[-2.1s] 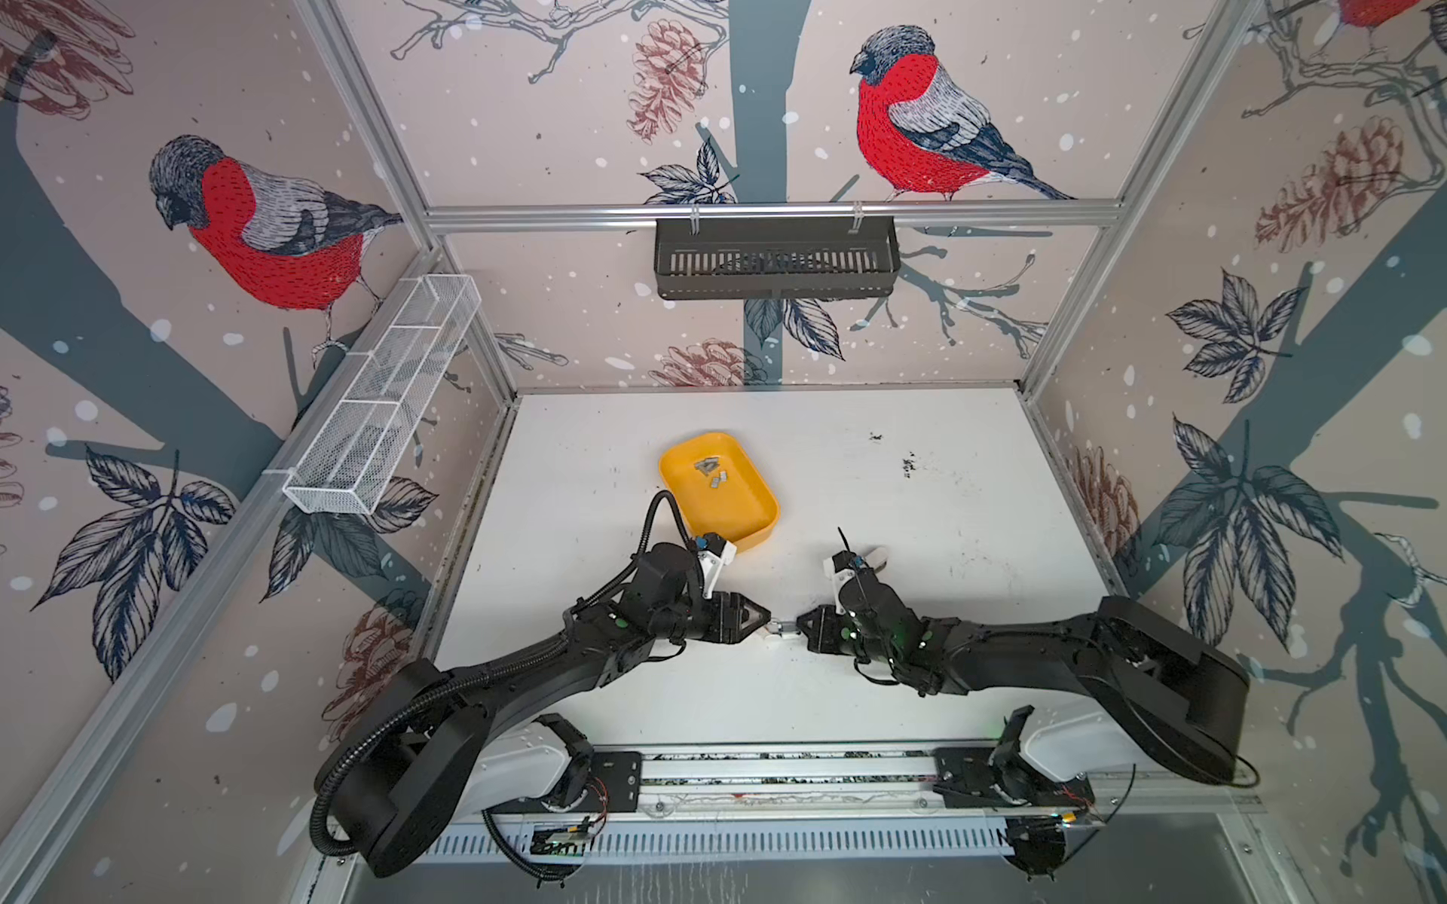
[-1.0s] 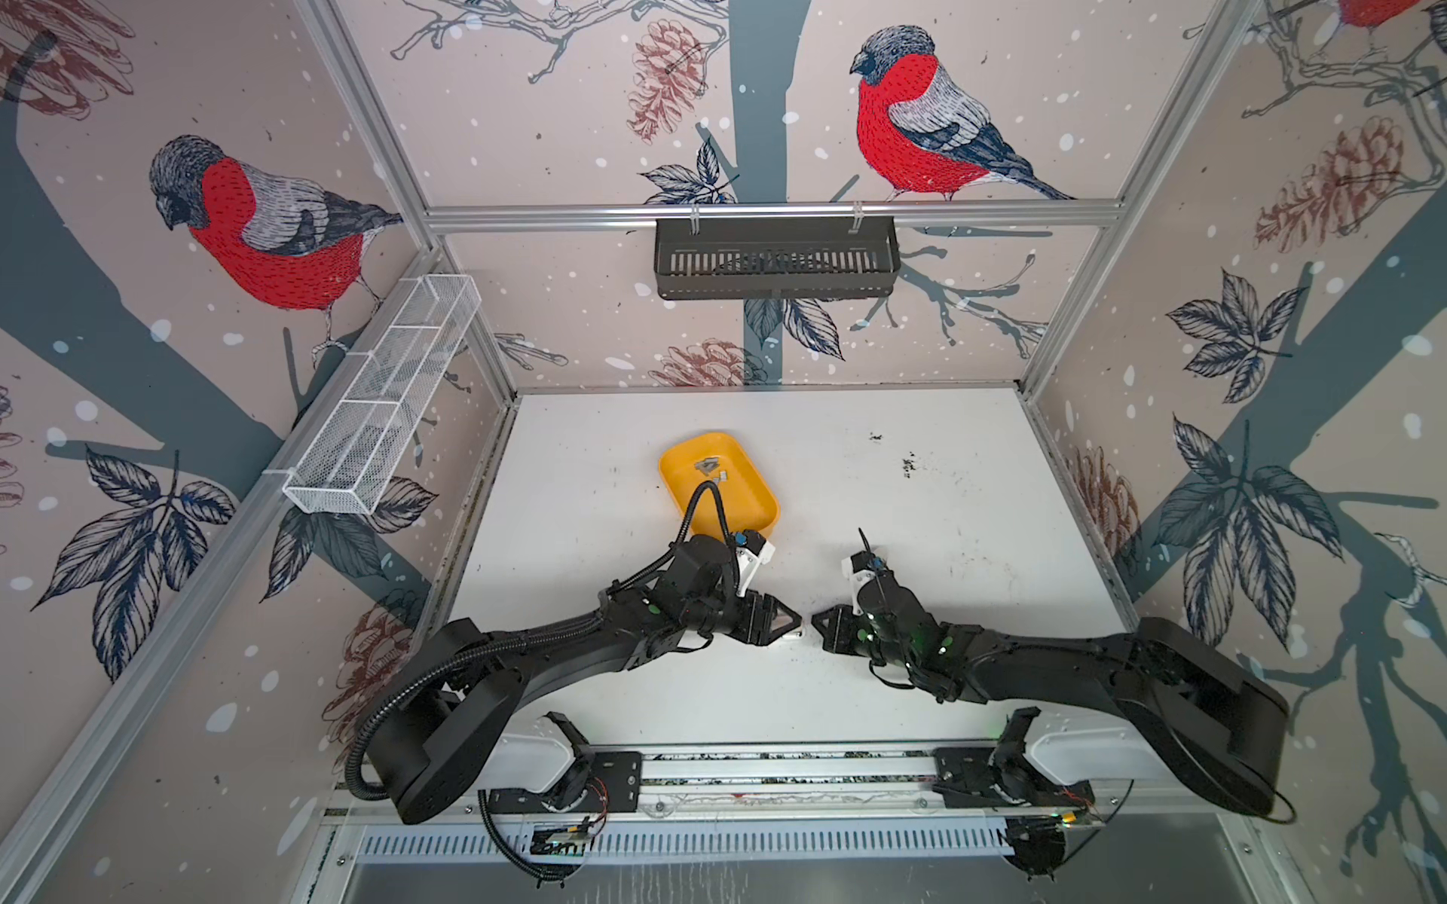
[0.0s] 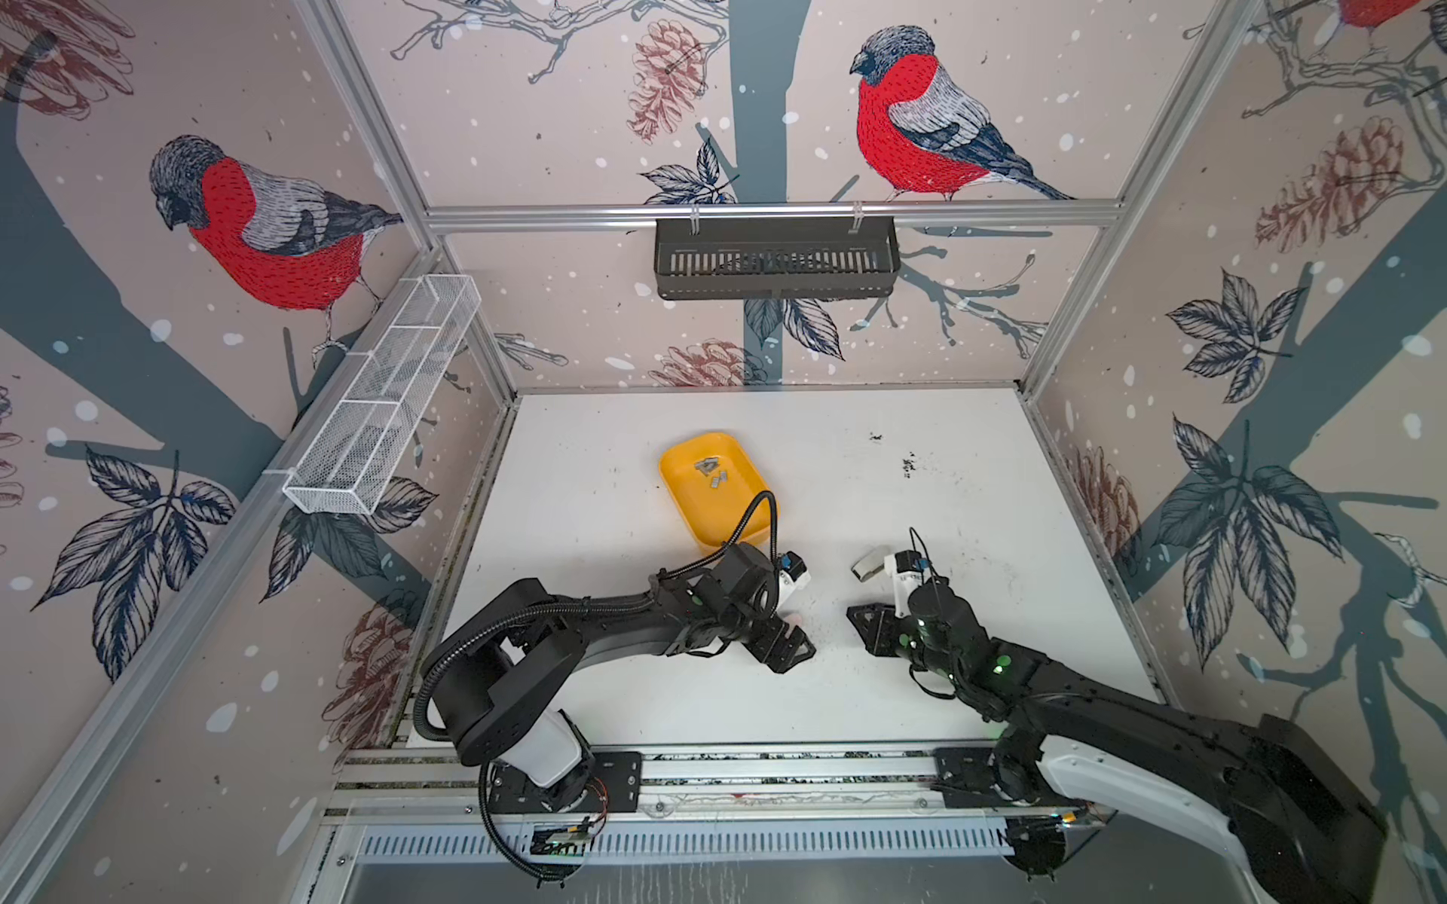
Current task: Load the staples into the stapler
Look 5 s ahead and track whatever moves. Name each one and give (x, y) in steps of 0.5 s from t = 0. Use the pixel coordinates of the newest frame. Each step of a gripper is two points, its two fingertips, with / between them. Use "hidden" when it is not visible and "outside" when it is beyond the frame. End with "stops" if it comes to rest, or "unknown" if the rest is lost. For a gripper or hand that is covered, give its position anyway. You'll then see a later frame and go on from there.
robot's left gripper: (779, 622)/(813, 653) (771, 633)/(797, 657) (766, 637)/(786, 653) (770, 640)/(783, 651) (777, 633)/(790, 644) stops
robot's right gripper: (847, 612)/(856, 612) (848, 614)/(857, 615) (849, 621)/(857, 622) (844, 621)/(851, 623) (827, 610)/(840, 618) (811, 606)/(826, 618) (804, 606)/(819, 617) stops

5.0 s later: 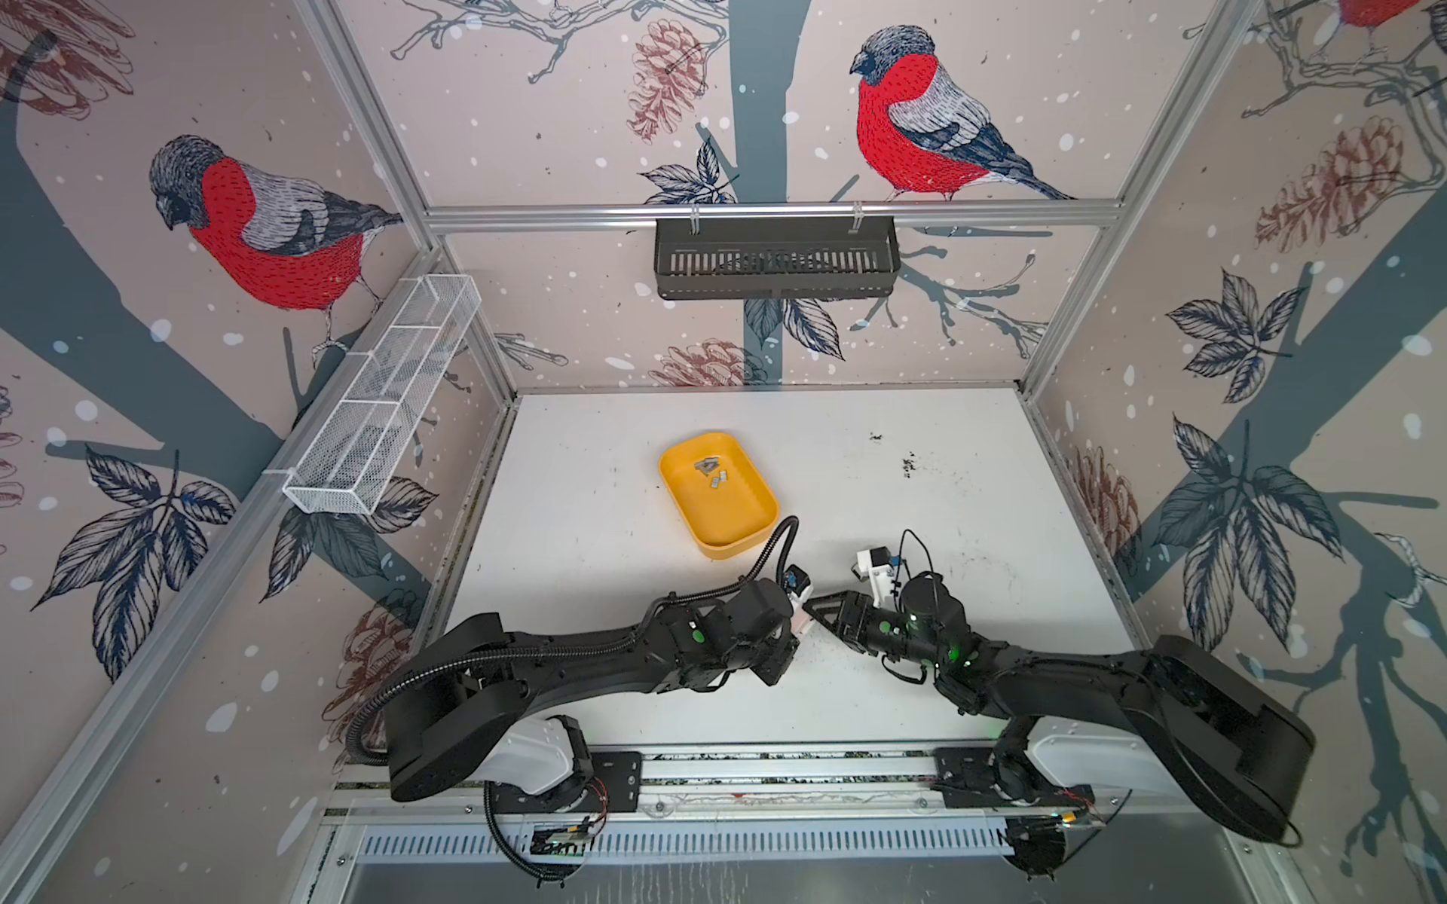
pink stapler: (798, 624) (798, 624) (798, 623) (800, 620) (806, 605) (807, 594) (807, 594) hidden hidden hidden hidden
robot's left gripper: (783, 633)/(796, 644) (784, 632)/(797, 644) (784, 633)/(797, 644) (786, 629)/(799, 641) (790, 617)/(803, 627) (789, 604)/(802, 613) stops
robot's right gripper: (804, 605)/(815, 614) (802, 605)/(811, 613) (801, 605)/(812, 614) (805, 601)/(819, 610) (826, 590)/(852, 599) (847, 592)/(885, 594) stops

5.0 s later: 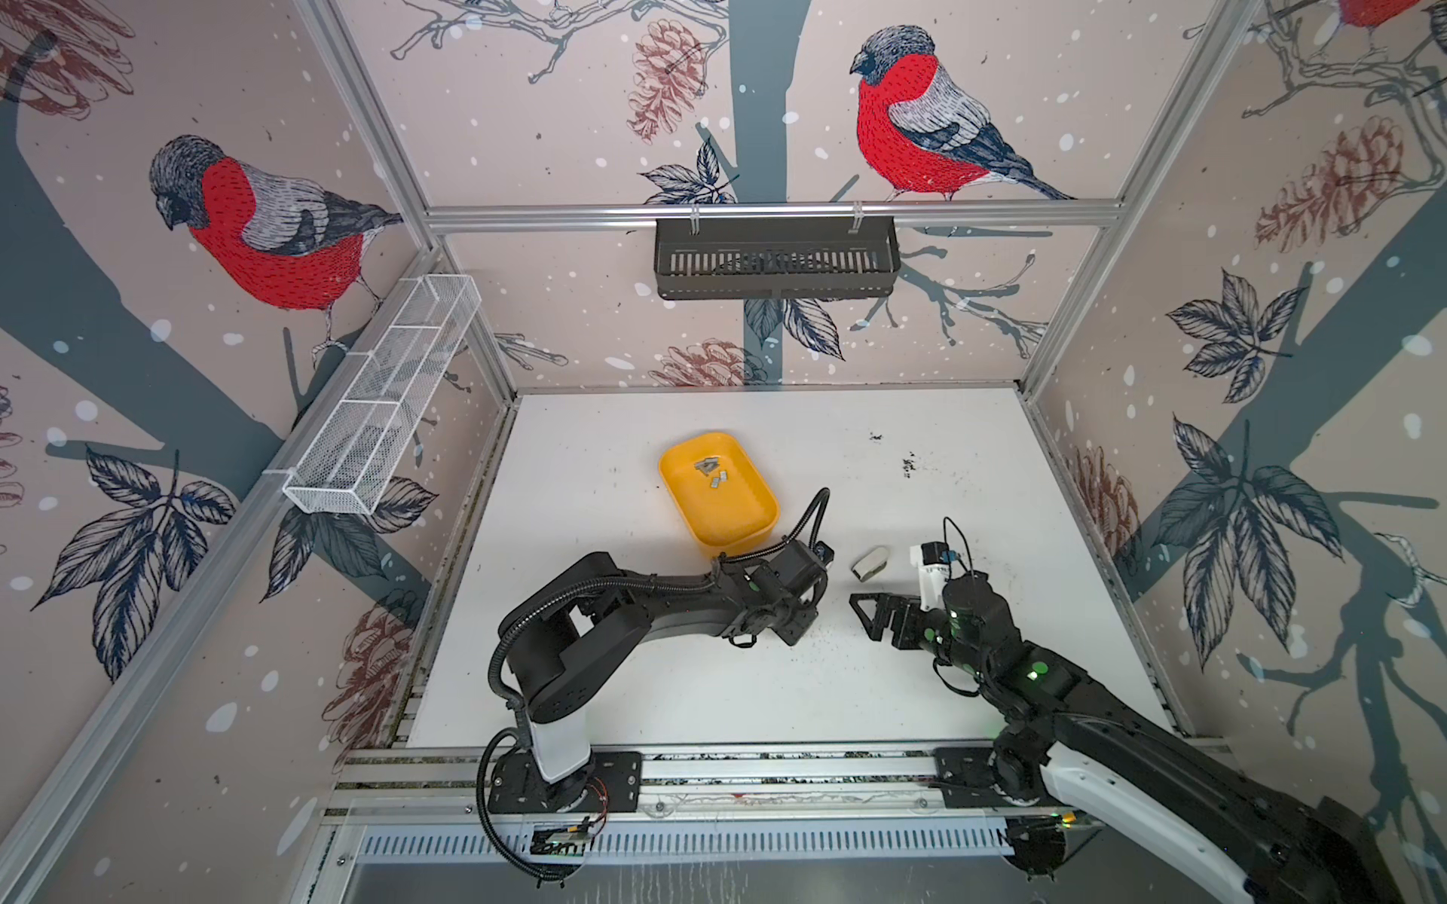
robot's left gripper: (790, 601)/(806, 616) (786, 596)/(810, 618) (768, 566)/(814, 601) (684, 525)/(738, 539) (597, 511)/(654, 505) (555, 522)/(614, 511) (549, 524)/(606, 515) (556, 518)/(612, 510) stops
robot's right gripper: (851, 599)/(893, 602) (851, 599)/(892, 601) (854, 583)/(897, 588) (868, 537)/(920, 545) (891, 515)/(949, 521) (915, 502)/(974, 510) (934, 497)/(993, 507) (950, 498)/(1010, 509) (956, 503)/(1016, 514) (953, 503)/(1013, 510) (945, 504)/(1001, 505)

